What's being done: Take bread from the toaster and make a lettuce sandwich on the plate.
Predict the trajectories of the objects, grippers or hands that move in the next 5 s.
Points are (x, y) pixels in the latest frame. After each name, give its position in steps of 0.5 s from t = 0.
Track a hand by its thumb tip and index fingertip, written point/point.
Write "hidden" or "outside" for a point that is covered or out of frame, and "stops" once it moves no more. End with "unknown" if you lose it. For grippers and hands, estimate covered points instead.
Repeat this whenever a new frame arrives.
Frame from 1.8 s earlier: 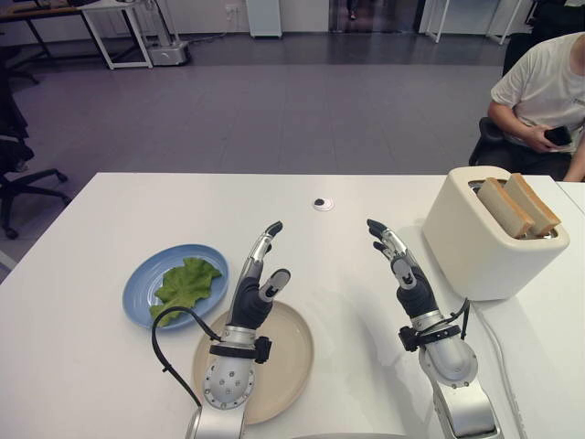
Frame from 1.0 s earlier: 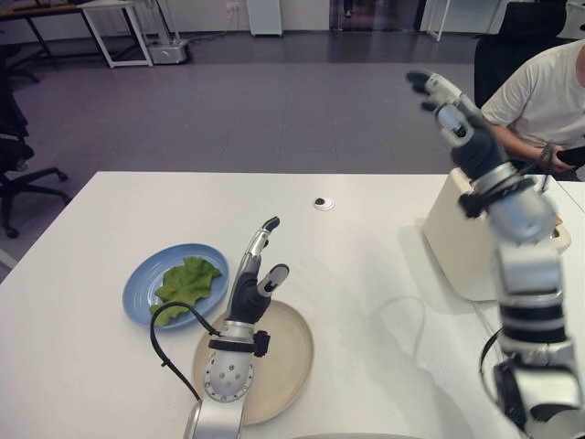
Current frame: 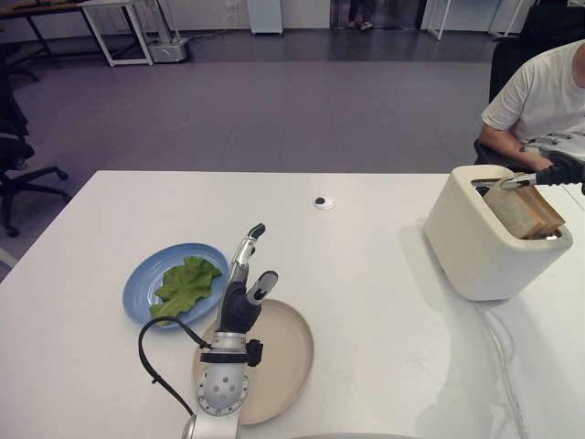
white bread slice: (525, 212) (527, 212) (530, 212) (539, 142) (508, 78) (344, 250) (272, 315) (255, 337) (262, 359) (264, 361) (257, 366)
beige plate: (253, 361) (253, 361) (253, 361) (253, 361) (253, 361) (240, 365) (227, 367) (225, 368) (236, 371) (247, 371) (253, 369)
left robot hand: (272, 274)/(262, 226) (275, 272)/(266, 224) (278, 270)/(269, 222) (272, 266)/(262, 218) (256, 256)/(235, 204) (227, 232)/(177, 164) (214, 222)/(156, 151) (211, 220)/(153, 151) (207, 220)/(149, 150) (207, 222)/(148, 153) (208, 225)/(149, 157)
right robot hand: (502, 185)/(521, 149) (513, 191)/(527, 162) (525, 198)/(533, 174) outside outside (354, 229)/(346, 199) (280, 293)/(267, 268) (270, 315)/(261, 289) (280, 334)/(273, 309) (284, 308)/(275, 293) (282, 279)/(270, 279)

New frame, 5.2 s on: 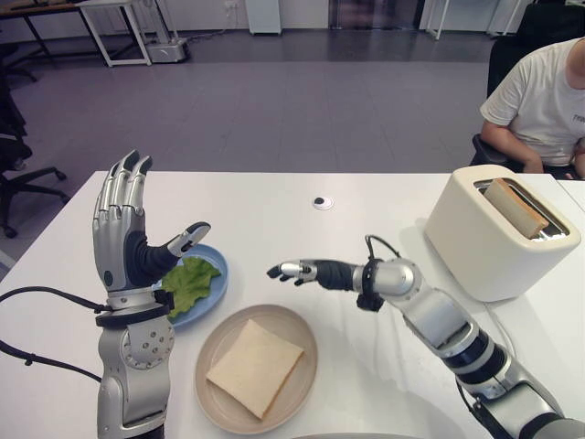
white bread slice: (255, 369) (255, 369) (255, 369) (255, 369) (254, 372) (252, 387) (250, 393) stops
green lettuce leaf: (186, 287) (186, 287) (181, 284) (208, 265) (250, 254) (268, 321) (274, 340) (273, 368) (277, 387) (278, 393) (276, 400)
beige plate: (256, 369) (256, 369) (256, 369) (256, 369) (255, 371) (253, 384) (252, 390) stops
left robot hand: (208, 226)/(150, 159) (207, 272)/(161, 229) (182, 292)/(163, 265) (193, 281)/(186, 260) (228, 274)/(222, 253) (246, 340)/(244, 314) (250, 359)/(250, 328) (247, 384)/(250, 350) (265, 403)/(263, 358) (283, 387)/(273, 329) (274, 336)/(264, 284)
right robot hand: (282, 268)/(269, 273) (306, 212)/(287, 223) (313, 196)/(290, 208) (315, 197)/(291, 208) (317, 199)/(294, 210) (318, 199)/(295, 210) (318, 202)/(297, 213) (318, 206)/(295, 216) (317, 207)/(294, 217) (322, 221)/(299, 223) (334, 258)/(313, 239)

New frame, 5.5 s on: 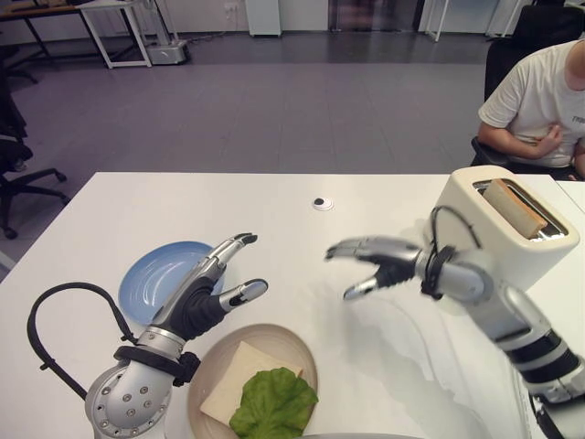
white bread slice: (508, 217) (508, 217) (508, 217) (508, 217) (508, 217) (508, 217) (508, 217) (508, 217) (510, 217) (491, 202) (435, 166)
green lettuce leaf: (273, 406) (273, 406) (273, 406) (273, 408) (273, 411) (255, 392) (251, 387) stops
left robot hand: (265, 285)/(255, 238) (263, 328)/(253, 277) (271, 395)/(270, 333) (272, 417)/(281, 364) (265, 399)/(280, 371) (232, 379)/(246, 349) (240, 322)/(233, 262) (218, 269)/(203, 215) (224, 274)/(227, 238) (227, 274)/(228, 238) (229, 274)/(228, 240)
right robot hand: (346, 295)/(326, 255) (346, 295)/(322, 256) (347, 287)/(324, 250) (347, 281)/(326, 246) (346, 281)/(325, 246) (346, 281)/(328, 246) (348, 276)/(332, 241) (416, 195)/(415, 157) (501, 186)/(517, 151) (499, 200)/(509, 173) (453, 155)/(460, 132)

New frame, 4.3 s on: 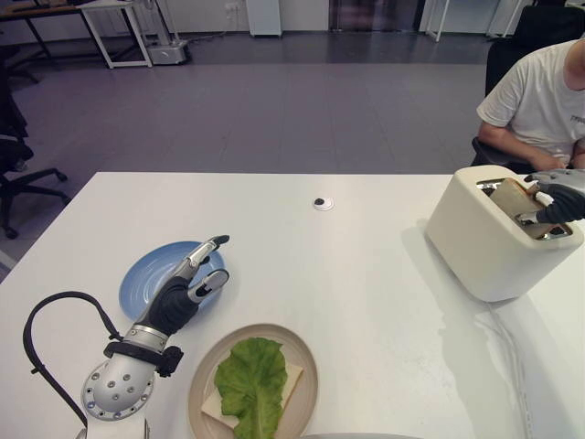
white bread slice: (250, 393) (250, 393) (250, 393) (250, 393) (250, 393) (264, 374) (270, 362) (270, 362) (278, 370) (289, 355) (293, 350)
white bread slice: (514, 217) (457, 181) (391, 180) (282, 320) (255, 389) (264, 378) (271, 328) (266, 366) (276, 378) (284, 354) (287, 344)
green lettuce leaf: (251, 387) (251, 387) (251, 387) (251, 387) (251, 387) (263, 374) (268, 362) (268, 365) (278, 370) (288, 352) (291, 346)
beige plate: (252, 390) (252, 390) (252, 390) (252, 390) (252, 390) (265, 375) (271, 367) (271, 367) (279, 374) (289, 361) (295, 357)
left robot hand: (226, 274)/(228, 238) (228, 274)/(228, 239) (231, 271)/(229, 237) (236, 256)/(235, 219) (239, 257)/(235, 219) (242, 260)/(237, 221) (249, 267)/(243, 228) (271, 316)/(264, 265) (242, 410)/(248, 345) (251, 414)/(271, 334) (280, 424)/(302, 346)
right robot hand: (517, 219)/(529, 189) (471, 173)/(479, 148) (411, 164)/(415, 141) (297, 298)/(291, 270) (267, 365)/(259, 329) (275, 356)/(268, 322) (283, 308)/(278, 279) (278, 343)/(269, 312) (271, 348)/(264, 313) (282, 327)/(278, 296) (286, 319)/(283, 290)

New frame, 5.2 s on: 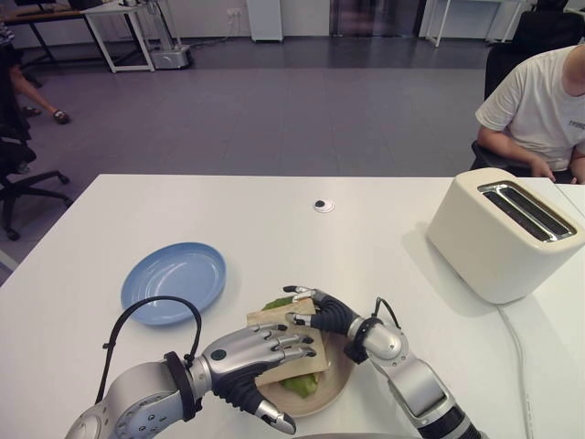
white bread slice: (294, 348) (303, 333) (295, 319) (296, 322) (296, 322) (305, 304) (317, 266) (314, 260) (312, 254) stops
white bread slice: (287, 342) (294, 327) (284, 309) (286, 311) (286, 311) (295, 295) (307, 266) (305, 260) (304, 253) stops
green lettuce leaf: (292, 345) (299, 332) (291, 315) (292, 316) (292, 316) (301, 301) (314, 263) (311, 257) (308, 250) stops
beige plate: (296, 356) (305, 340) (297, 325) (297, 325) (297, 325) (305, 308) (318, 269) (315, 262) (312, 255) stops
left robot hand: (293, 428)/(314, 353) (284, 427)/(303, 360) (236, 343)/(255, 283) (224, 437)/(227, 436) (253, 434)/(260, 422) (285, 366)/(290, 352) (292, 321)/(294, 308) (277, 286)/(279, 258) (262, 251)/(264, 208) (253, 230)/(253, 175) (265, 245)/(271, 180)
right robot hand: (287, 317)/(284, 289) (325, 214)/(313, 215) (349, 208)/(326, 212) (354, 329)/(354, 314) (329, 429)/(321, 416) (324, 366)/(320, 353) (331, 314)/(327, 304) (362, 271)/(347, 255) (393, 229)/(366, 206) (414, 223)/(383, 188) (408, 237)/(376, 196)

